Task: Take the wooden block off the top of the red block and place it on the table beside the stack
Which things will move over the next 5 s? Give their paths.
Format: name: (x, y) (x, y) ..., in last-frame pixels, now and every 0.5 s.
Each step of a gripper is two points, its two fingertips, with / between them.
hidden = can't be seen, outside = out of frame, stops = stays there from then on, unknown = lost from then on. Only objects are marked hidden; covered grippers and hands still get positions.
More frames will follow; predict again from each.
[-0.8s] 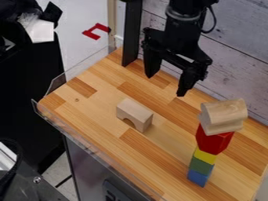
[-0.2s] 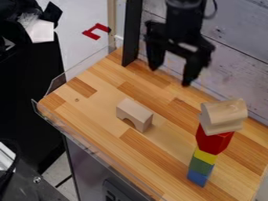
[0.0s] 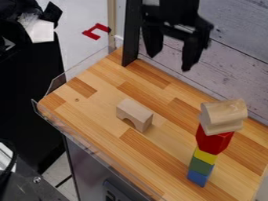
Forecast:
rounded wooden block: (223, 117) (223, 117) (223, 117) (223, 117) (223, 117) (223, 117) (223, 117) (222, 116) (217, 111) (211, 89) (189, 94)
black robot gripper: (152, 57)/(185, 70) (158, 46)/(192, 65) (166, 50)/(199, 76) (180, 71)/(209, 105) (195, 82)/(223, 118) (203, 84)/(232, 119) (206, 87)/(235, 122) (206, 93)/(232, 123) (204, 98)/(225, 118) (200, 79)/(220, 94) (179, 84)/(199, 98)

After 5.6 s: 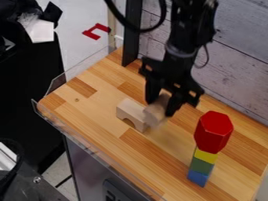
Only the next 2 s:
rounded wooden block: (159, 111) (166, 129) (171, 144) stops
black robot gripper: (150, 103)/(169, 115) (157, 121)/(176, 134) (161, 136)/(180, 149) (158, 128)/(185, 143) (155, 110)/(188, 124)

